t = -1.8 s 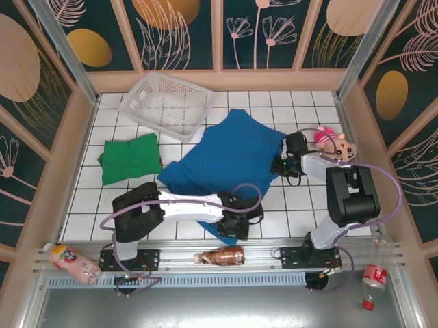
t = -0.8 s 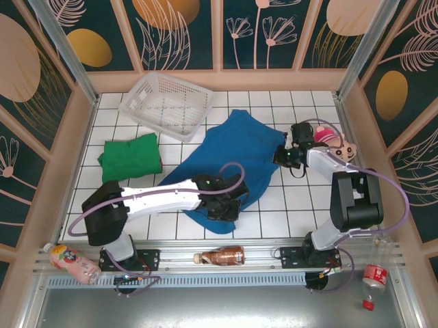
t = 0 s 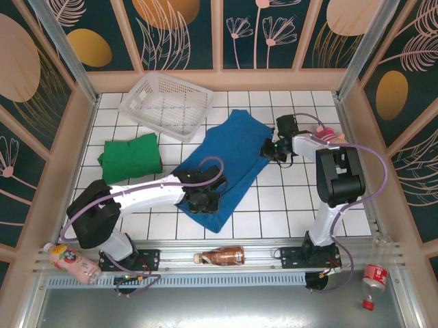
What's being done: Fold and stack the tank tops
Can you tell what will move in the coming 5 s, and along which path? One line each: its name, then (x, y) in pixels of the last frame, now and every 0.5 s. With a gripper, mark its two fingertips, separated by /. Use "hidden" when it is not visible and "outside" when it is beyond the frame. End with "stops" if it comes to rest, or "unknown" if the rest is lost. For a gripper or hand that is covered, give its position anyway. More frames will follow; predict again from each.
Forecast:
blue tank top: (224, 168) (222, 168) (222, 168) (226, 169) (230, 169) (237, 172) (244, 176) stops
robot's left gripper: (212, 210)/(212, 210) (200, 207)/(201, 207) (186, 208)/(198, 210) (214, 209)/(227, 211) (209, 219)/(220, 220) (230, 232)/(240, 234) (228, 230)/(239, 233) (218, 226)/(229, 227) (217, 228)/(227, 228) (220, 228)/(231, 229) (215, 222)/(227, 222)
robot's right gripper: (262, 155)/(263, 156) (255, 146)/(258, 148) (269, 140)/(274, 142) (279, 136)/(284, 139) (279, 135)/(283, 136) (299, 143)/(302, 143) (293, 138)/(298, 138) (288, 143)/(292, 143) (292, 142)/(298, 143) (289, 139)/(297, 141) (289, 133)/(296, 135)

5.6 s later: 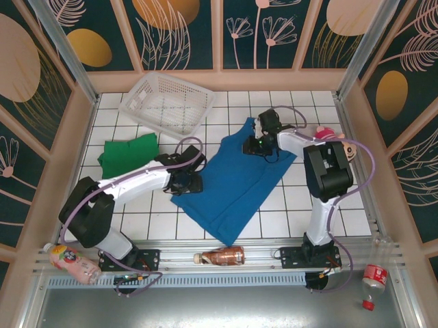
blue tank top: (237, 179) (244, 181) (246, 183) (245, 185) (245, 186) (246, 186) (246, 185) (247, 185) stops
robot's left gripper: (184, 189)/(197, 188) (167, 195)/(179, 193) (179, 193)/(190, 191) (185, 186)/(191, 185) (184, 182)/(192, 180) (191, 181)/(192, 181) (193, 175)/(194, 175) (203, 188)/(204, 188) (213, 208)/(217, 208) (208, 206)/(219, 206) (210, 210)/(221, 209)
robot's right gripper: (245, 151)/(251, 152) (255, 158)/(261, 159) (254, 141)/(261, 142) (238, 138)/(247, 138) (232, 139)/(241, 137) (237, 138)/(237, 138) (244, 128)/(244, 128) (252, 137)/(253, 137) (259, 150)/(261, 150) (263, 145)/(269, 146) (254, 152)/(261, 152)

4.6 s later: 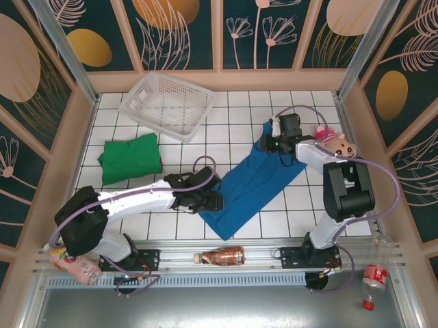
robot's left gripper: (208, 206)/(219, 205) (211, 210)/(221, 209) (216, 211)/(217, 211) (214, 202)/(215, 202) (190, 178)/(191, 178) (185, 175)/(185, 175) (203, 198)/(203, 198) (210, 211)/(210, 211) (207, 214)/(215, 215) (212, 201)/(222, 201) (212, 204)/(222, 205)
robot's right gripper: (262, 143)/(268, 143) (255, 154)/(261, 153) (260, 154)/(261, 154) (263, 149)/(263, 149) (257, 134)/(257, 134) (254, 134)/(254, 134) (264, 148)/(264, 148) (267, 157)/(267, 157) (273, 146)/(278, 148) (269, 136)/(276, 137) (263, 127)/(271, 126)

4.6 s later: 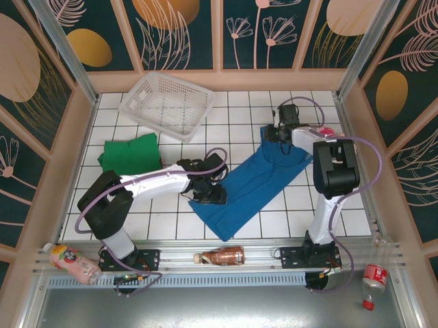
robot's left gripper: (212, 201)/(222, 202) (212, 206)/(222, 206) (211, 207)/(221, 208) (209, 211)/(219, 211) (211, 211)/(220, 211) (211, 212)/(221, 212) (213, 209)/(222, 209) (223, 200)/(232, 200) (222, 206)/(232, 206) (218, 207)/(229, 208) (209, 207)/(220, 210)
robot's right gripper: (267, 134)/(275, 135) (263, 128)/(271, 126) (261, 128)/(269, 125) (268, 127)/(270, 126) (284, 114)/(287, 115) (286, 131)/(289, 133) (284, 128)/(288, 130) (280, 137)/(287, 142) (279, 128)/(285, 133) (282, 128)/(283, 129) (283, 128)/(283, 128)

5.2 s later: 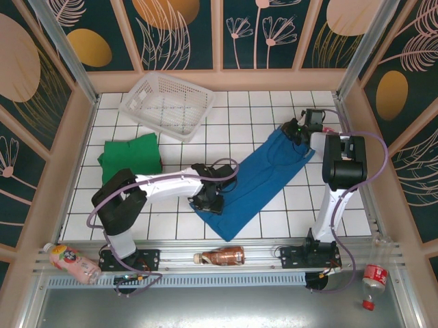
blue tank top: (253, 182) (254, 182) (254, 181) (255, 181) (254, 177) (251, 165) stops
robot's left gripper: (206, 210)/(216, 212) (204, 216)/(212, 218) (213, 212)/(223, 213) (210, 195)/(219, 196) (208, 202)/(217, 203) (212, 203)/(222, 203) (210, 202)/(221, 202) (206, 205)/(219, 205) (204, 211)/(216, 209) (204, 210)/(216, 208) (212, 207)/(213, 206)
robot's right gripper: (282, 128)/(282, 128) (286, 131)/(287, 132) (285, 124)/(289, 130) (263, 155)/(267, 159) (249, 162)/(254, 164) (242, 152)/(249, 154) (243, 178)/(250, 179) (228, 206)/(238, 196) (240, 220)/(245, 206) (247, 224)/(250, 210) (249, 222)/(249, 221)

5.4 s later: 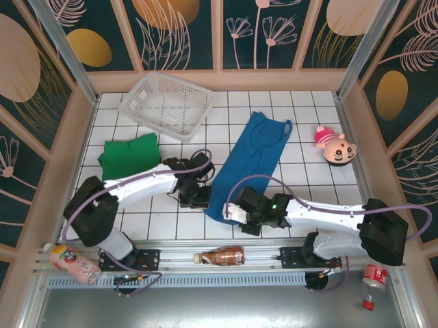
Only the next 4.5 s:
blue tank top: (248, 168) (249, 163) (250, 158) (251, 155) (251, 154) (251, 154) (251, 154) (250, 155) (237, 166) (235, 164)
robot's left gripper: (204, 207)/(204, 207) (212, 180)/(213, 180) (232, 148)/(232, 147) (232, 144)/(237, 143) (228, 130)/(243, 130) (210, 161)/(224, 159) (213, 168)/(224, 167) (219, 166)/(219, 166) (205, 174)/(206, 174) (209, 151)/(209, 151)
robot's right gripper: (241, 222)/(241, 222) (238, 205)/(238, 205) (258, 173)/(258, 173) (263, 161)/(264, 160) (275, 147)/(282, 143) (250, 177)/(259, 165) (248, 194)/(254, 181) (250, 191)/(251, 189) (233, 202)/(233, 202) (234, 181)/(234, 181)

